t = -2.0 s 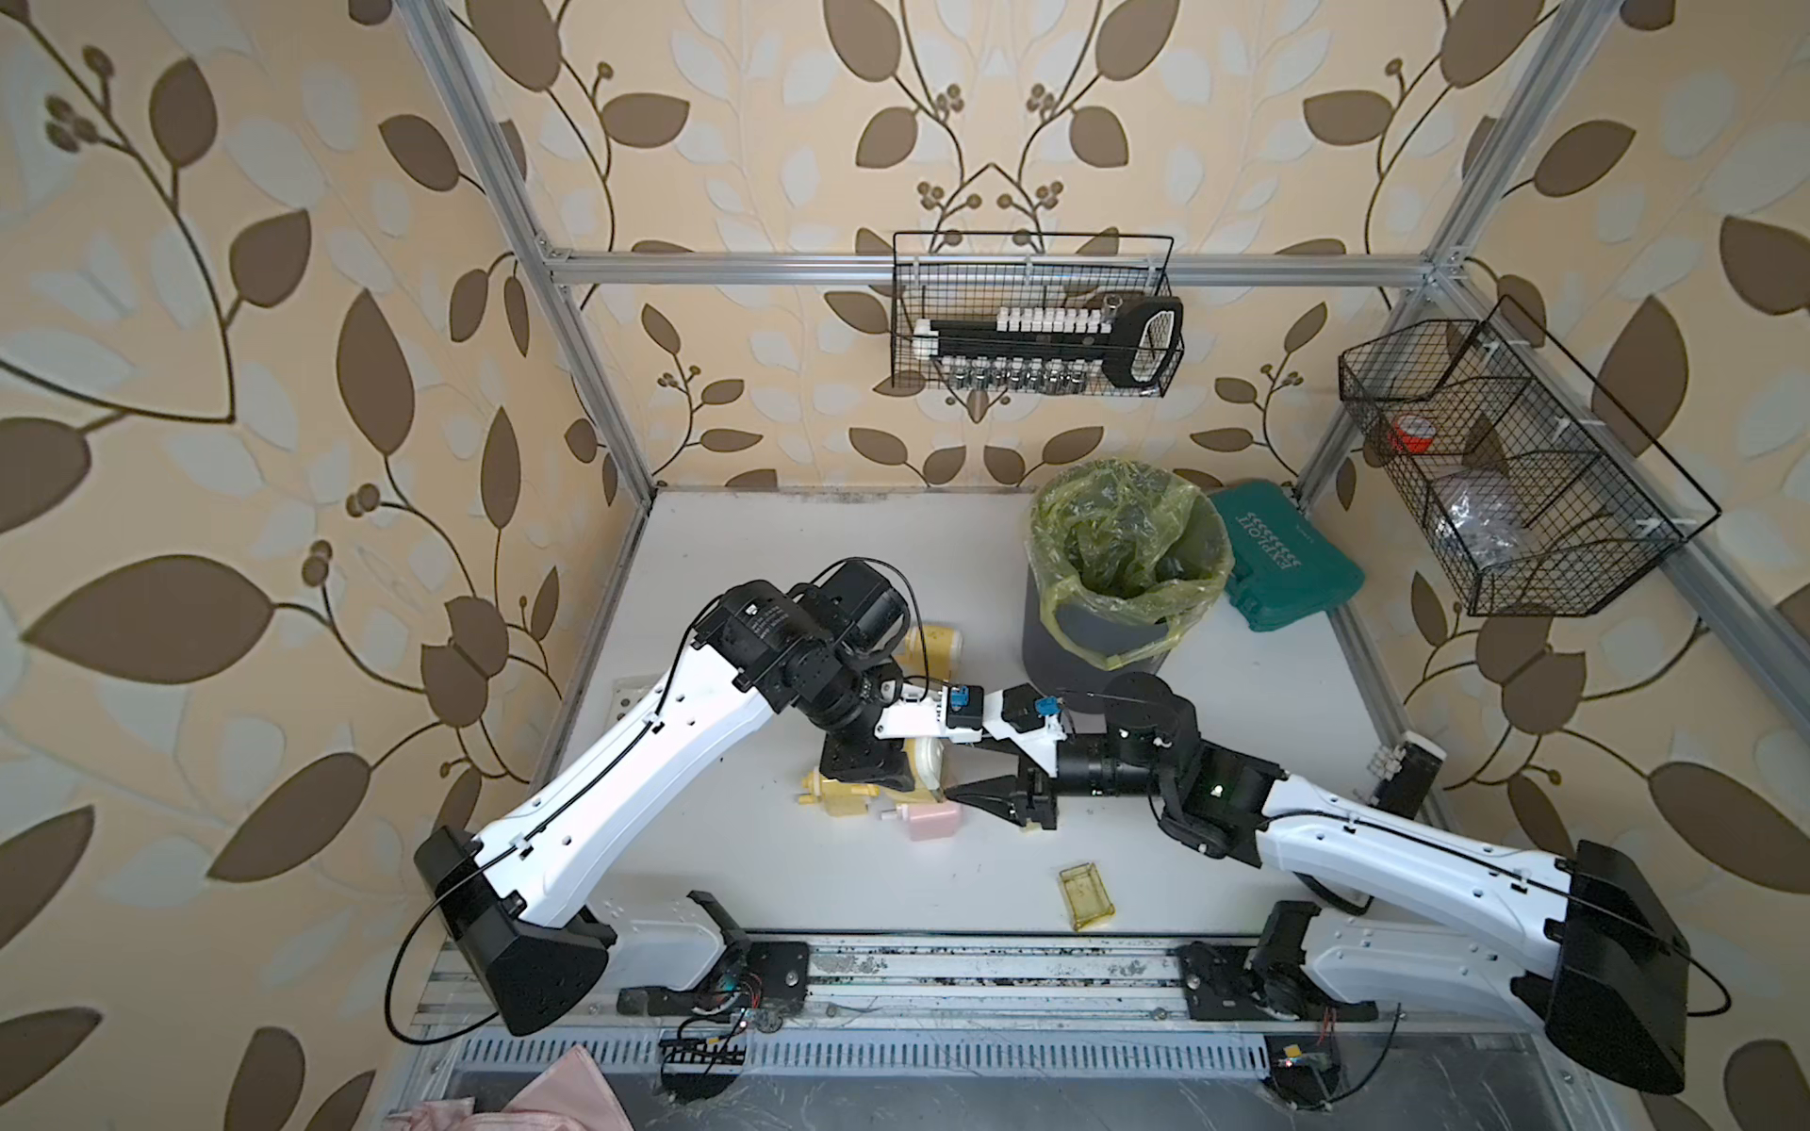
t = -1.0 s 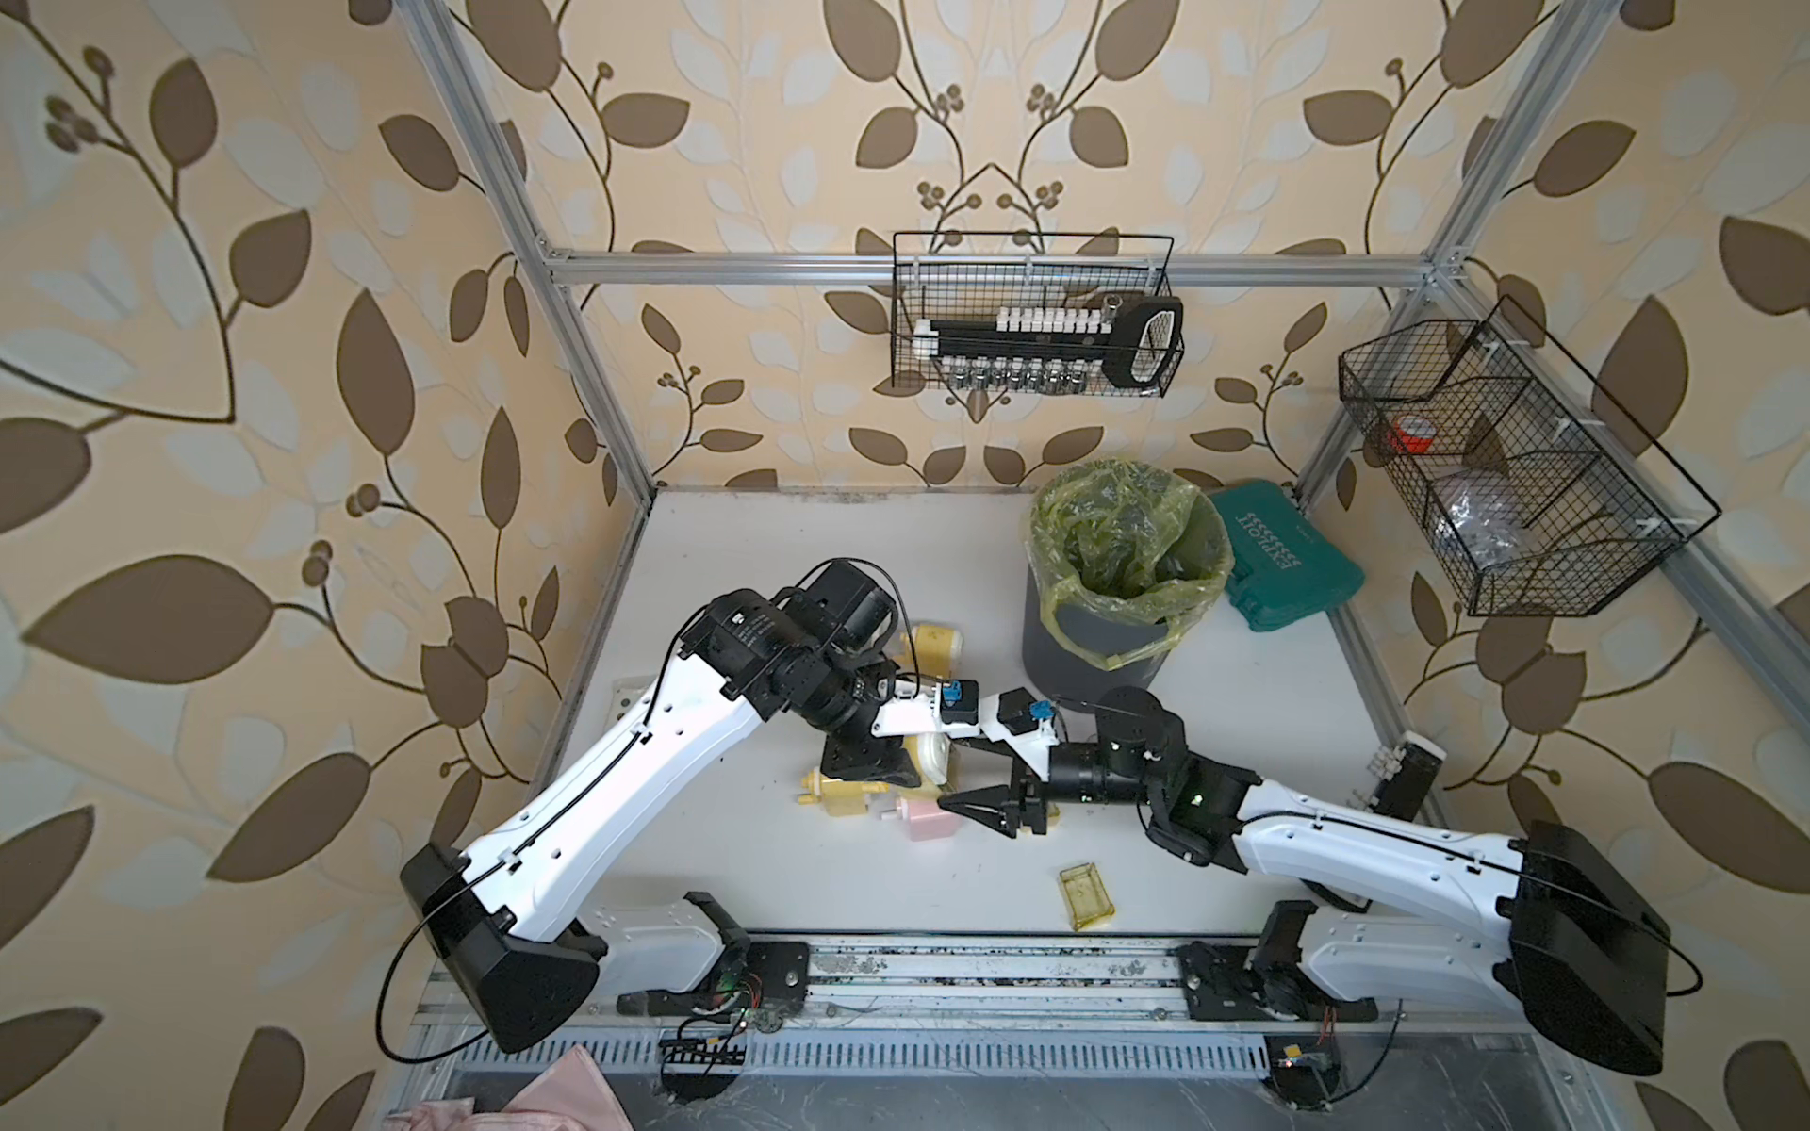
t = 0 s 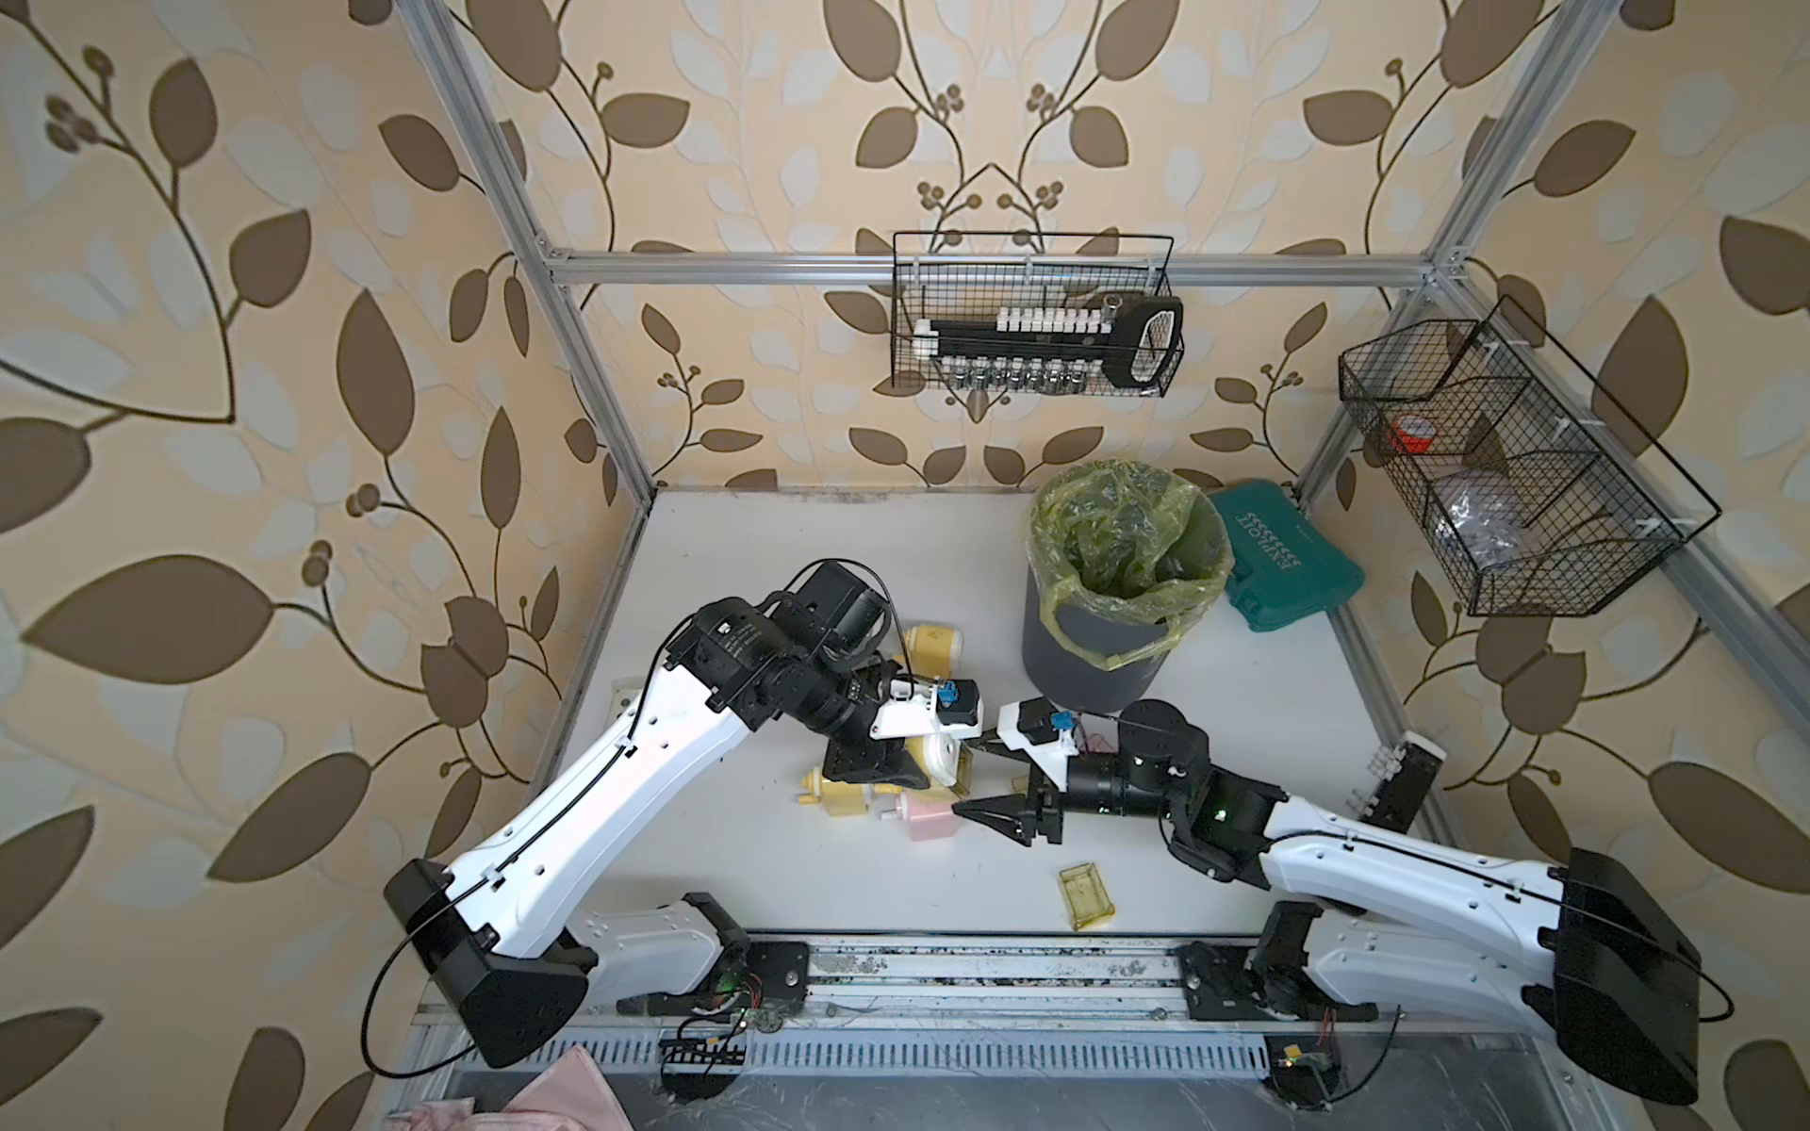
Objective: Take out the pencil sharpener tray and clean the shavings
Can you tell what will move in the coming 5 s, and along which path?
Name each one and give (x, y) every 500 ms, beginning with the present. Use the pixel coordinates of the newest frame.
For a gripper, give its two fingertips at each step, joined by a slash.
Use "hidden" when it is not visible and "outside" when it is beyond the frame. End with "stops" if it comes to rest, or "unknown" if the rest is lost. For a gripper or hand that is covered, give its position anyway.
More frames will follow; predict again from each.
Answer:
translucent yellow tray: (942, 766) (943, 767) (945, 769) (945, 772) (945, 775) (945, 775) (947, 775) (951, 775) (959, 775) (973, 775) (995, 758)
right gripper: (950, 809)/(964, 744) (950, 804)/(964, 743) (950, 806)/(961, 749) (947, 806)/(959, 752) (947, 803)/(959, 755) (945, 801)/(957, 755) (949, 801)/(959, 756) (956, 802)/(965, 757) (961, 803)/(973, 758) (973, 800)/(984, 755) (995, 783)/(1010, 735)

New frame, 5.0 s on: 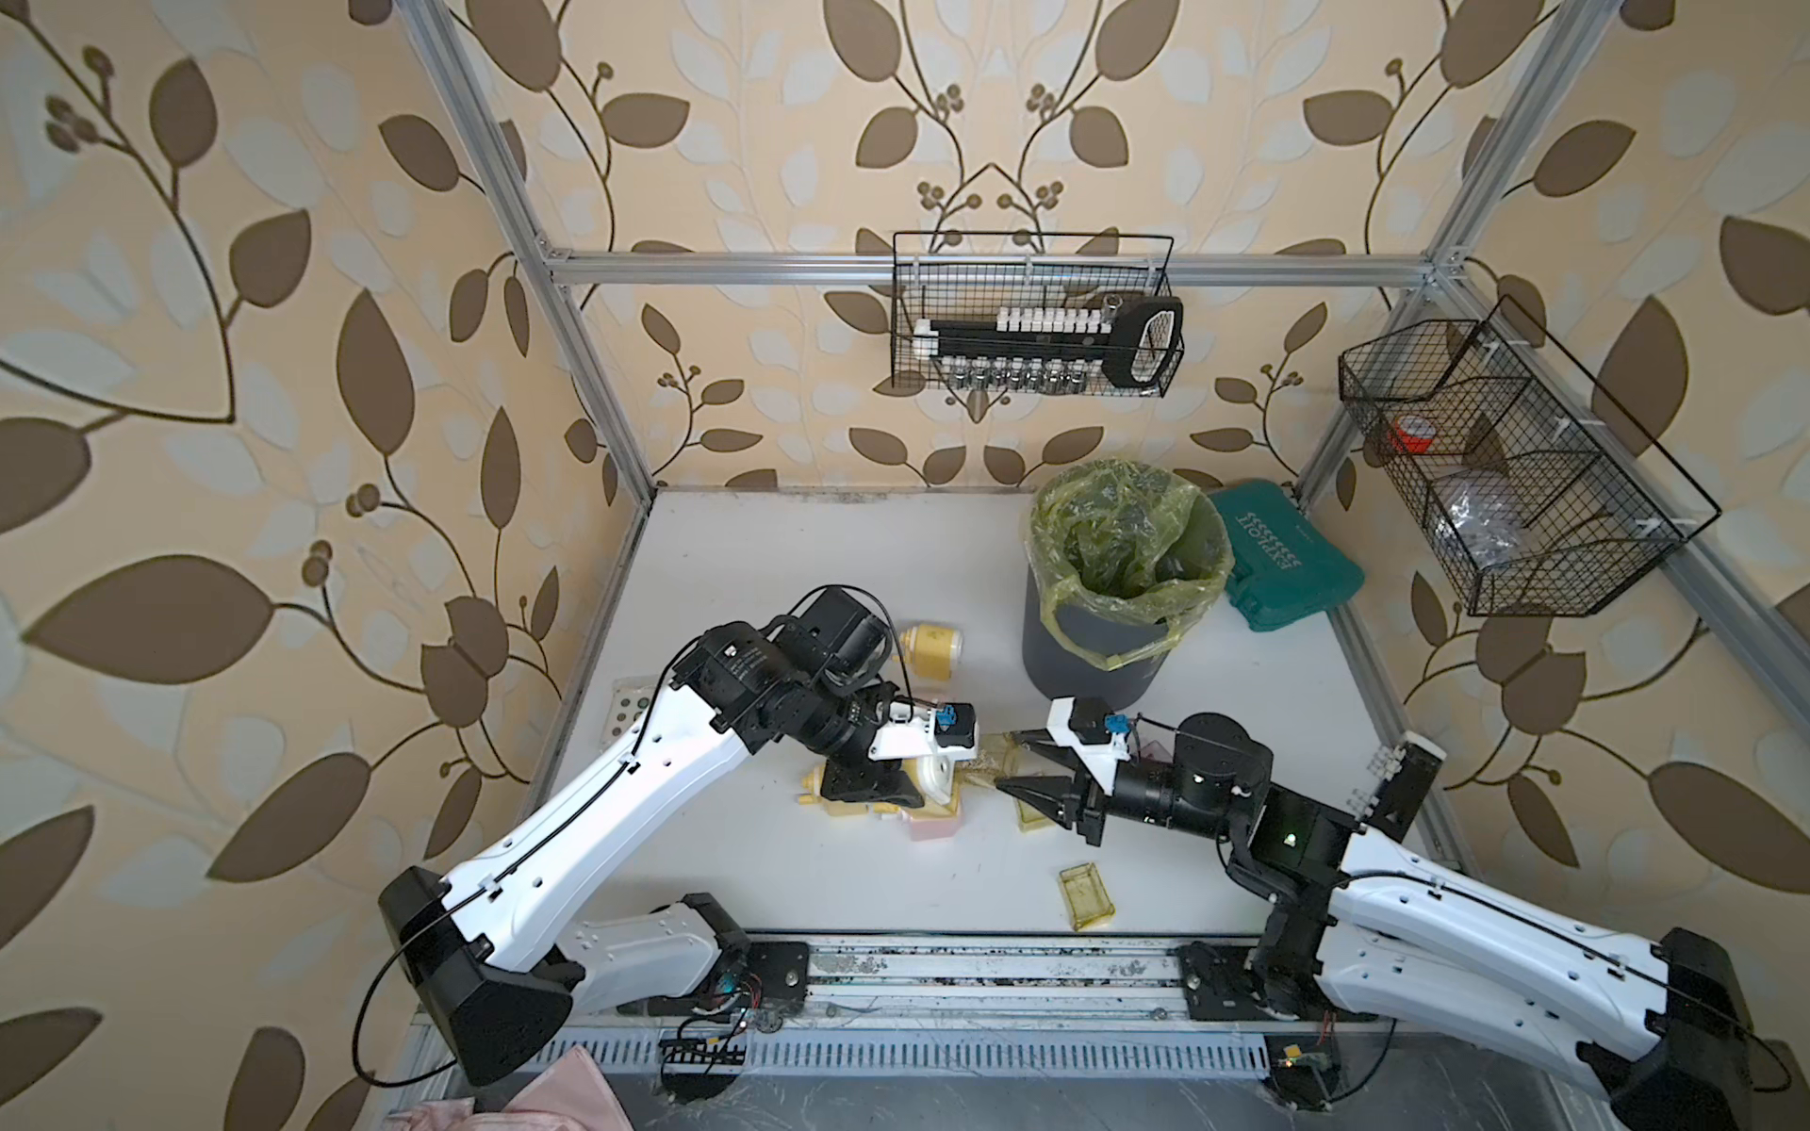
yellow pencil sharpener: (902, 780) (894, 778) (859, 747) (840, 721) (829, 715) (832, 710) (833, 712) (834, 713) stops
translucent yellow tray: (995, 758) (1008, 731) (1041, 623) (1126, 532) (1142, 515) (1140, 526) (1142, 514) (1146, 511) (1162, 555) (1186, 627) (1203, 692)
left gripper: (922, 806)/(916, 752) (913, 803)/(908, 750) (873, 769)/(870, 719) (851, 738)/(851, 693) (840, 729)/(843, 687) (846, 724)/(846, 681) (848, 724)/(848, 681) (850, 726)/(850, 683) stops
right gripper: (995, 783)/(1010, 735) (1006, 759)/(1026, 713) (1045, 649)/(1068, 605) (1137, 557)/(1131, 517) (1151, 532)/(1145, 498) (1140, 549)/(1137, 500) (1146, 540)/(1153, 492) (1157, 536)/(1163, 491) (1172, 577)/(1182, 540) (1189, 647)/(1211, 620) (1200, 711)/(1231, 691)

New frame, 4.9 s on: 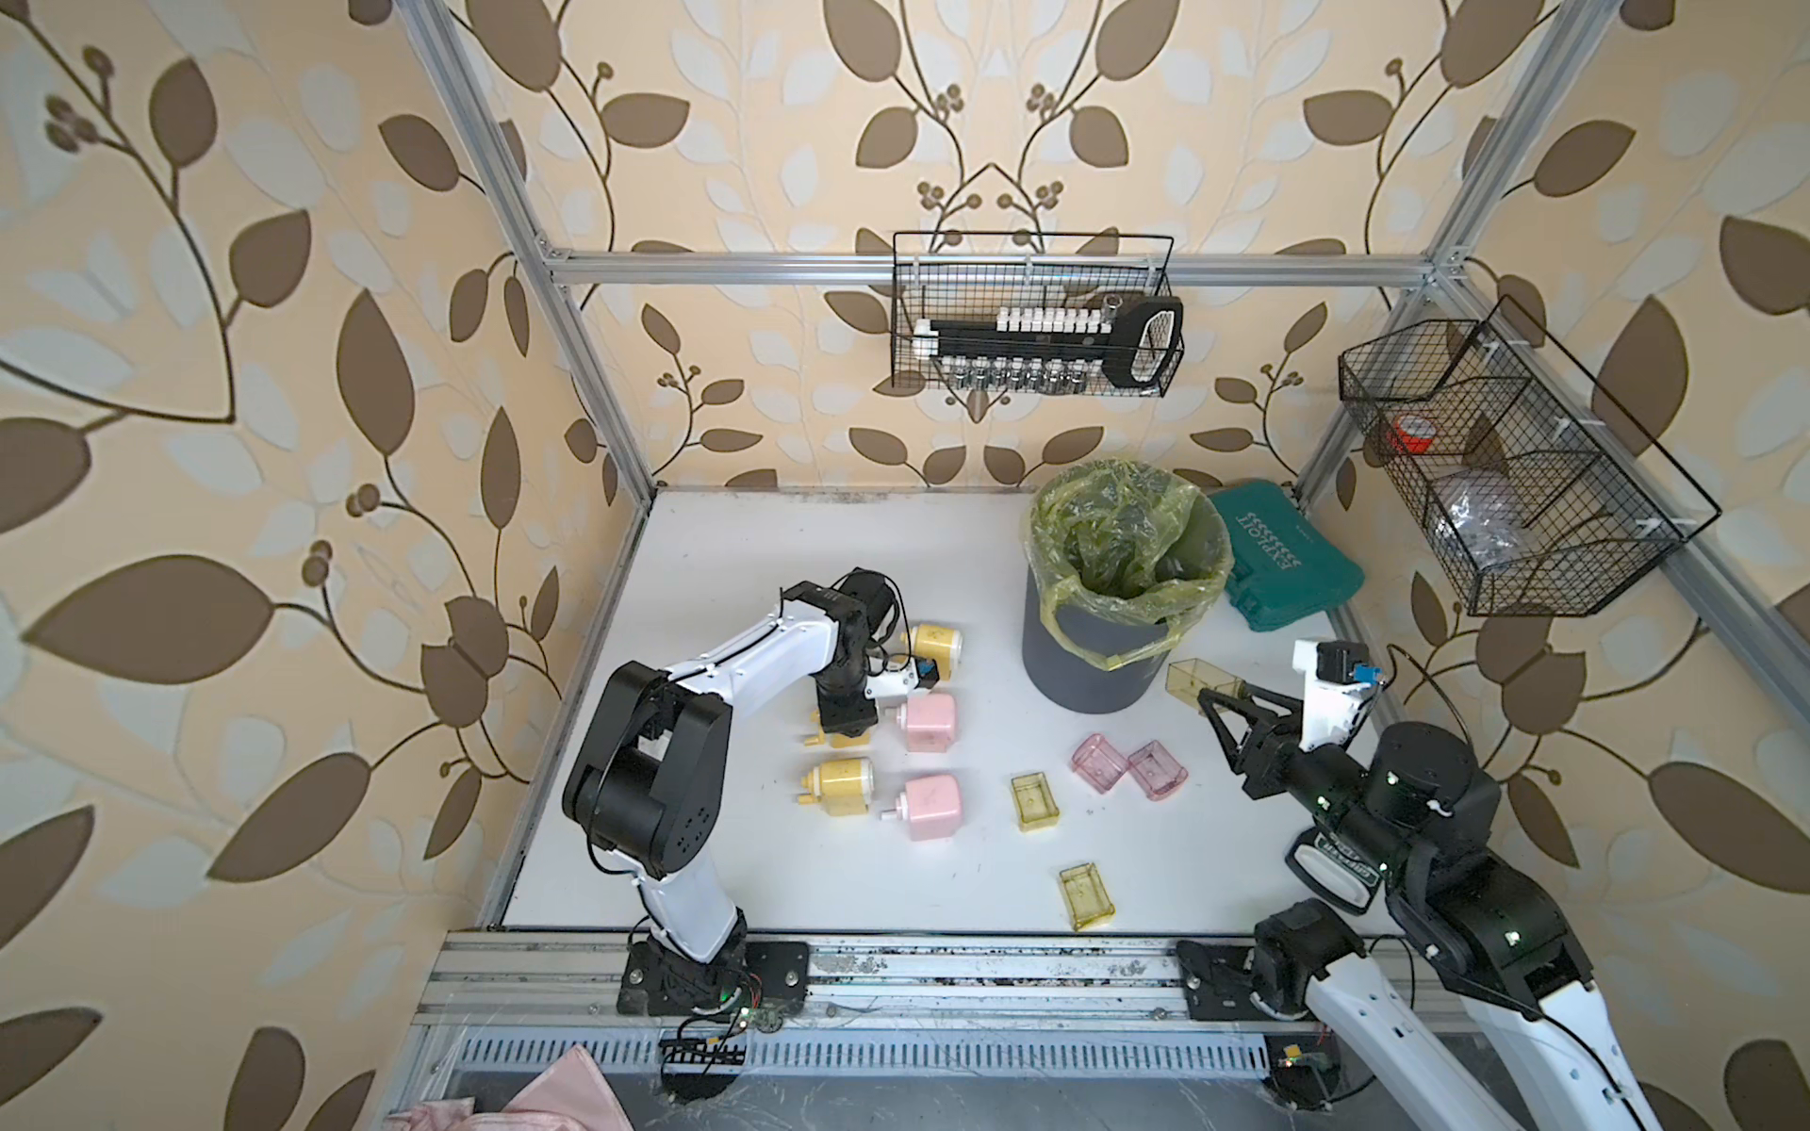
translucent yellow tray: (1205, 684) (1197, 725) (1186, 764) (1170, 788) (1155, 801) (1148, 810) (1147, 819) stops
left gripper: (857, 732)/(857, 696) (859, 740)/(859, 691) (867, 739)/(861, 683) (879, 724)/(860, 675) (869, 732)/(848, 680) (864, 739)/(841, 686) (863, 745)/(840, 692) (863, 756)/(836, 700) (866, 730)/(839, 679) (858, 683)/(844, 631) (853, 652)/(850, 602)
right gripper: (1202, 704)/(1233, 684) (1194, 737)/(1222, 719) (1183, 770)/(1208, 753) (1161, 795)/(1190, 780) (1138, 803)/(1174, 795) (1128, 810)/(1168, 803) (1125, 816)/(1168, 808) (1121, 813)/(1172, 805) (1106, 766)/(1160, 762) (1113, 733)/(1170, 720) (1127, 745)/(1182, 717)

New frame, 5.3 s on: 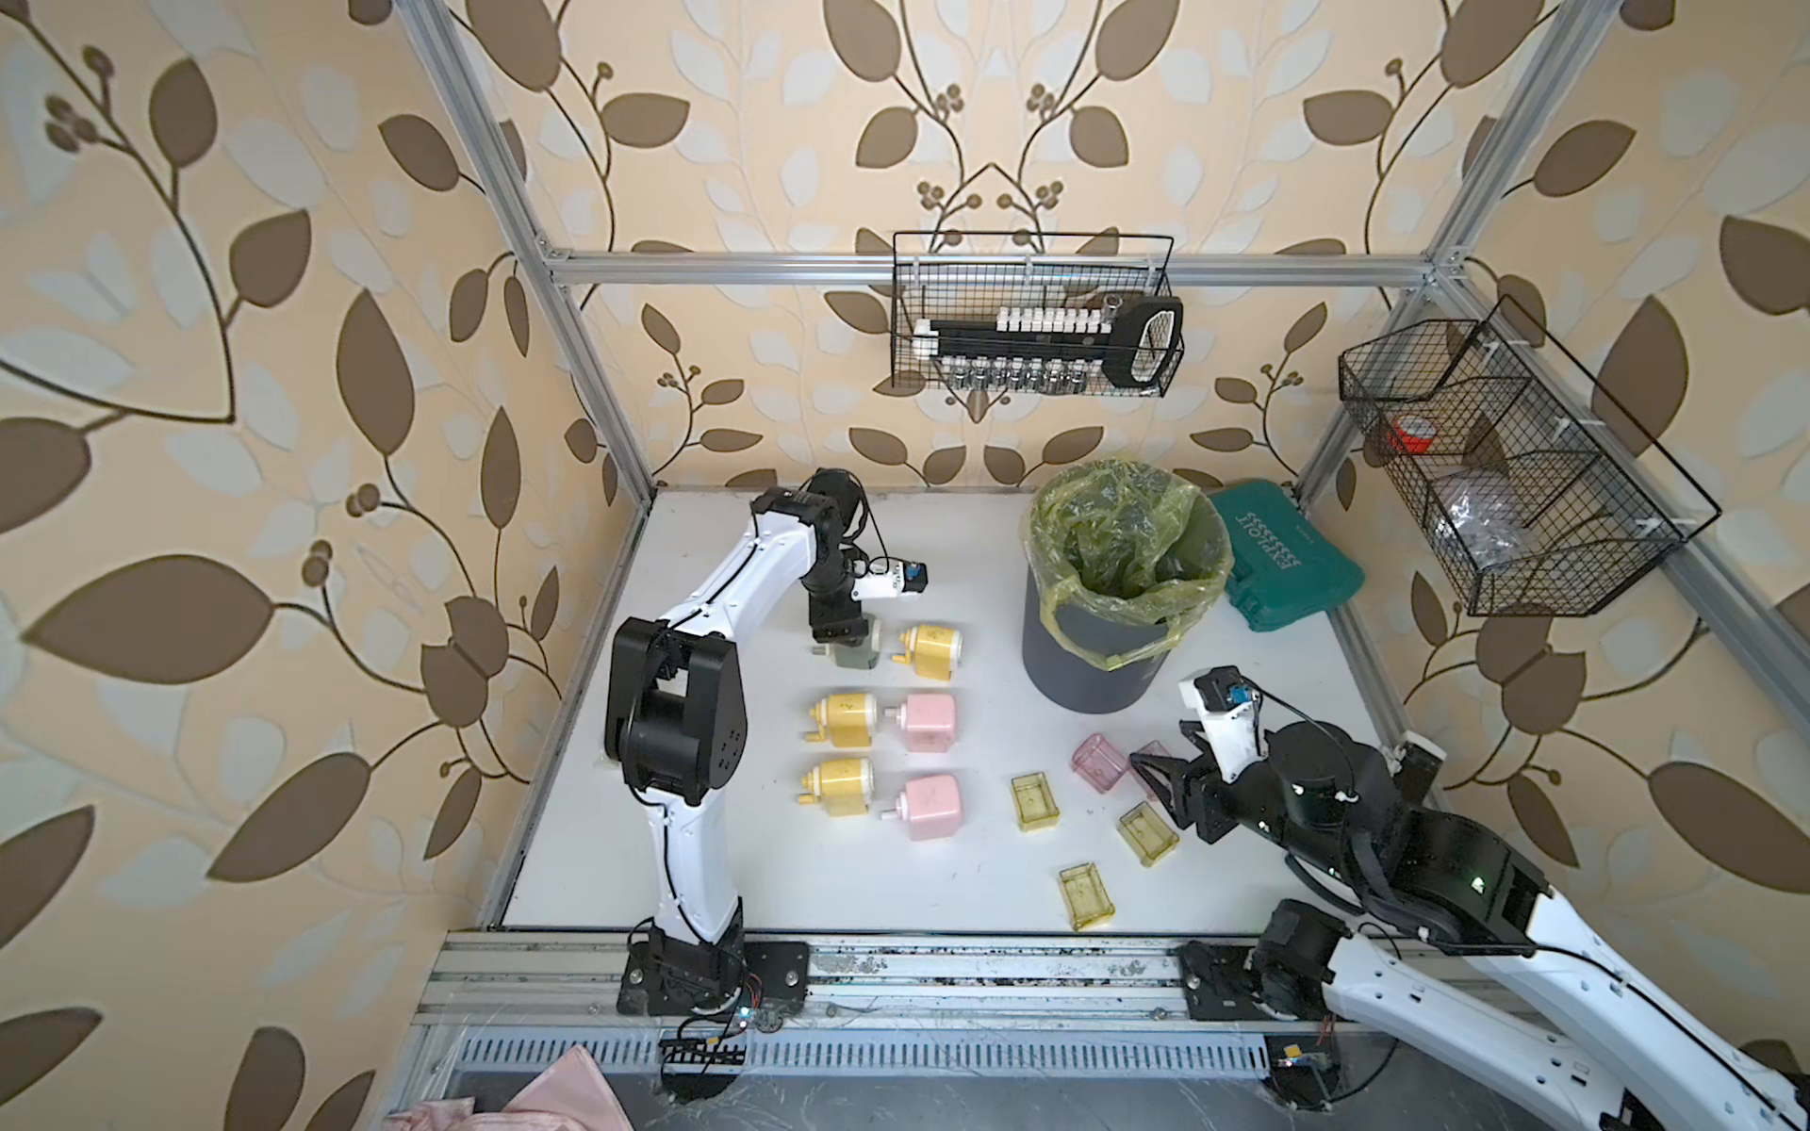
green pencil sharpener: (851, 639) (851, 639) (851, 639) (851, 639) (863, 642) (875, 646) (887, 678) (899, 732) (910, 747) stops
left gripper: (854, 639)/(854, 594) (841, 649)/(843, 604) (846, 656)/(846, 611) (854, 659)/(854, 619) (873, 663)/(872, 620) (891, 668)/(889, 621) (907, 703)/(903, 653) (919, 762)/(914, 707) (931, 781)/(924, 724) stops
right gripper: (1131, 758)/(1182, 724) (1111, 765)/(1159, 725) (1095, 775)/(1140, 732) (1097, 783)/(1140, 738) (1073, 761)/(1120, 713) (1049, 740)/(1101, 688) (1014, 746)/(1057, 680) (972, 786)/(996, 701) (955, 801)/(972, 723) (948, 795)/(964, 729) (943, 792)/(957, 731)

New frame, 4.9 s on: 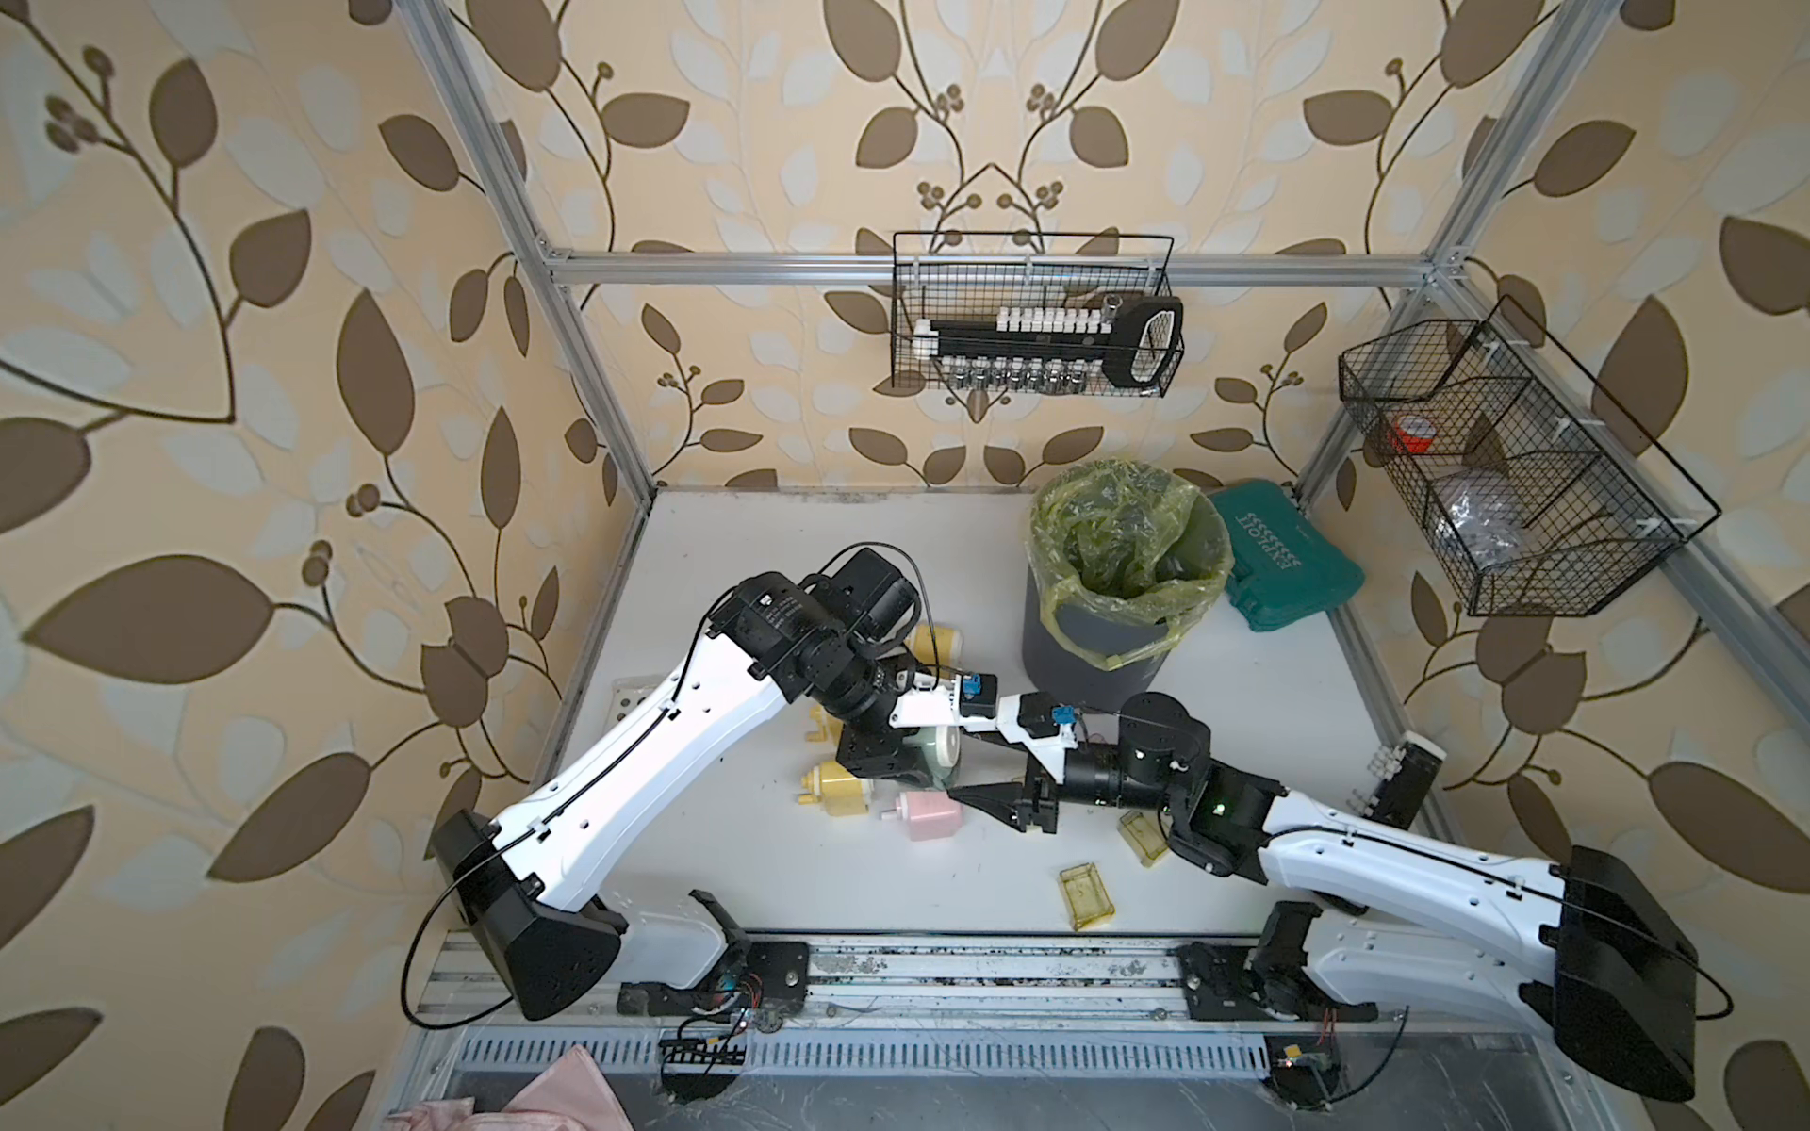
green pencil sharpener: (914, 752) (911, 756) (911, 760) (915, 761) (918, 762) (921, 766) (922, 769) (915, 776) (905, 786) (893, 778) (872, 735)
translucent grey tray: hidden hidden hidden (945, 766) (946, 768) (952, 772) (963, 775) (977, 779) (995, 773) (1024, 723) (1066, 635)
left gripper: (933, 786)/(925, 729) (931, 790)/(923, 733) (933, 794)/(924, 737) (937, 795)/(929, 738) (939, 796)/(931, 739) (940, 802)/(932, 744) (944, 804)/(935, 746) (938, 810)/(929, 752) (928, 819)/(919, 761) (914, 807)/(906, 752) (890, 761)/(885, 711)
right gripper: (945, 792)/(959, 729) (941, 792)/(953, 734) (939, 794)/(953, 739) (943, 795)/(959, 743) (946, 796)/(963, 745) (952, 800)/(967, 751) (965, 801)/(979, 753) (981, 807)/(997, 755) (996, 804)/(1016, 749) (1020, 753)/(1042, 703) (1069, 663)/(1078, 616)

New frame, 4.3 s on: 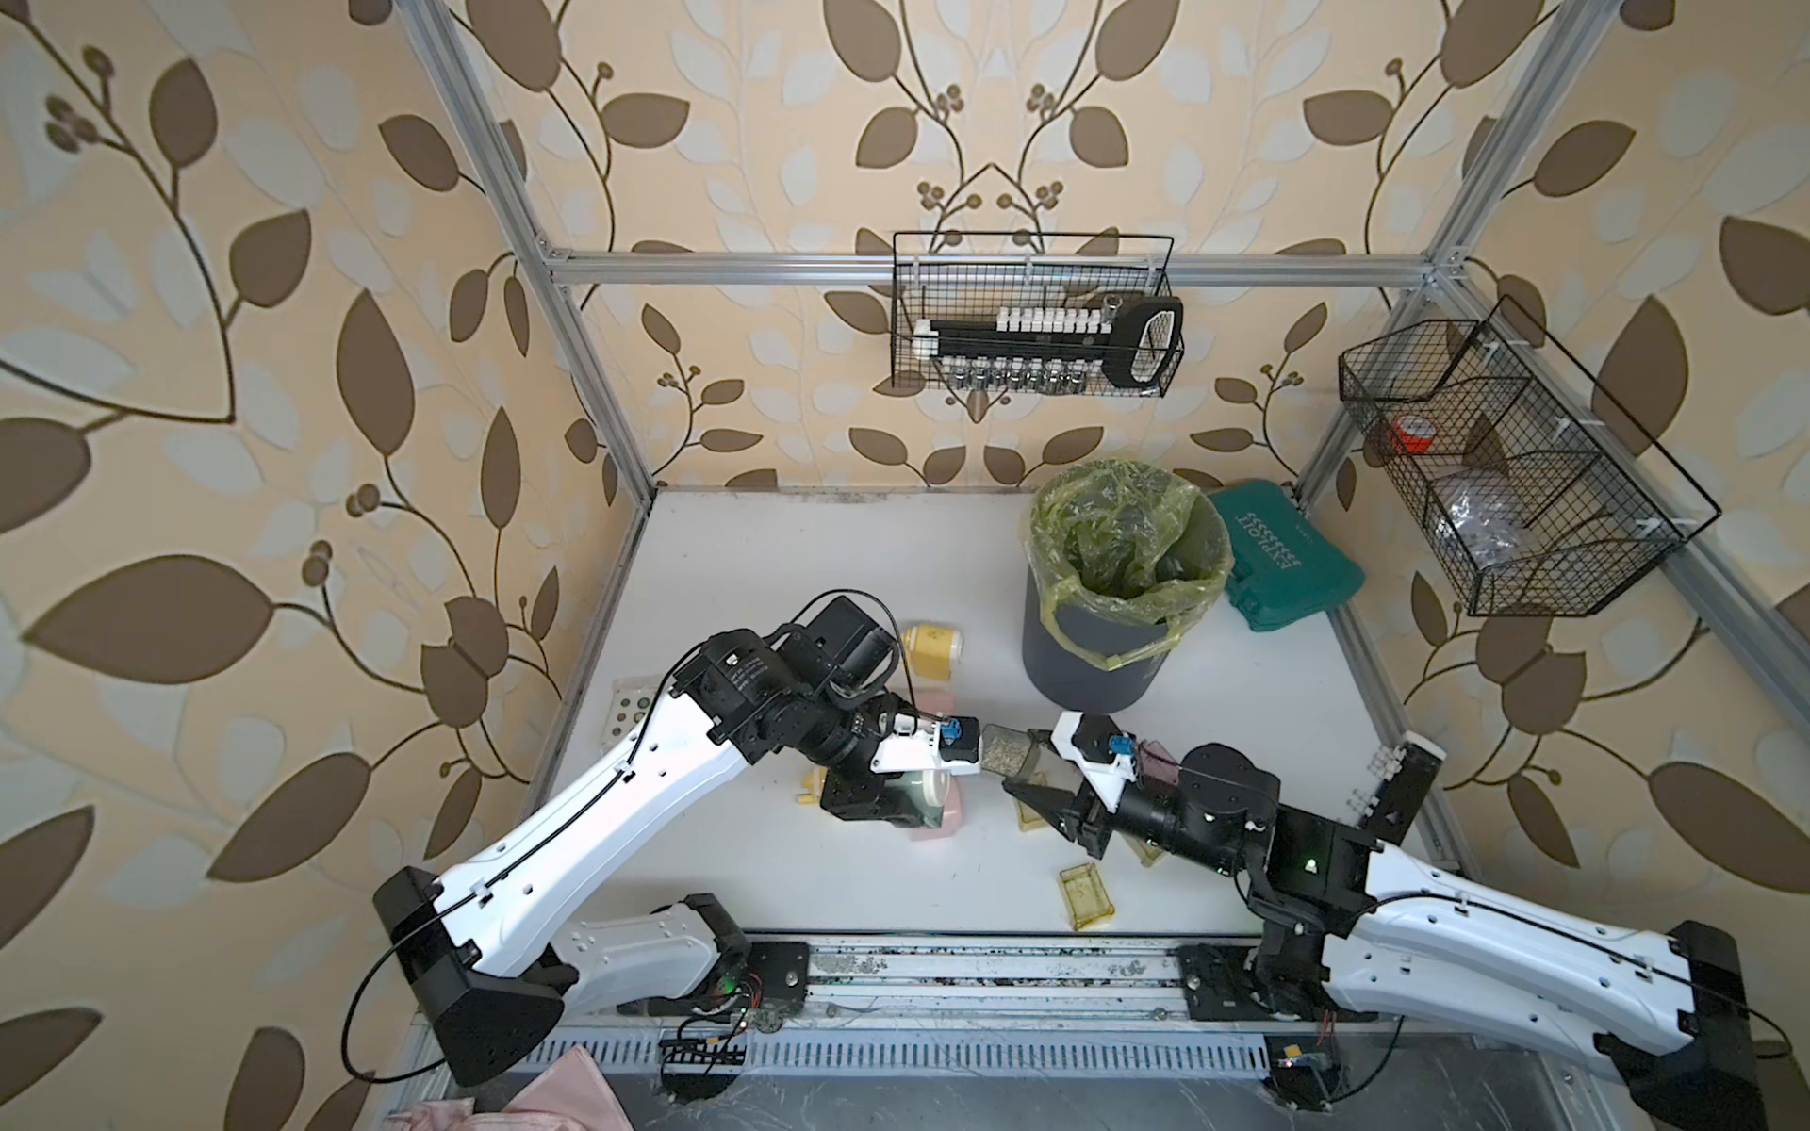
green pencil sharpener: (899, 792) (879, 749) (859, 707) (843, 670) (843, 654) (844, 646) (846, 642) (849, 639) (857, 628) (847, 642) (846, 649)
translucent grey tray: (1010, 752) (1052, 664) (1094, 576) (1128, 507) (1124, 511) (1124, 503) (1126, 495) (1117, 515) (1137, 495) (1130, 530) (1135, 541)
left gripper: (922, 823)/(914, 766) (898, 776)/(892, 725) (874, 730)/(871, 683) (854, 690)/(854, 647) (852, 673)/(852, 631) (854, 666)/(854, 624) (857, 662)/(857, 619) (860, 659)/(860, 616) (868, 647)/(868, 605) (856, 657)/(856, 617) (854, 663)/(854, 623)
right gripper: (1004, 783)/(1029, 732) (1052, 693)/(1066, 645) (1101, 603)/(1102, 559) (1138, 533)/(1132, 489) (1130, 539)/(1134, 487) (1134, 531)/(1141, 476) (1137, 523)/(1145, 467) (1123, 540)/(1131, 489) (1154, 526)/(1140, 492) (1123, 557)/(1159, 530) (1122, 568)/(1169, 541)

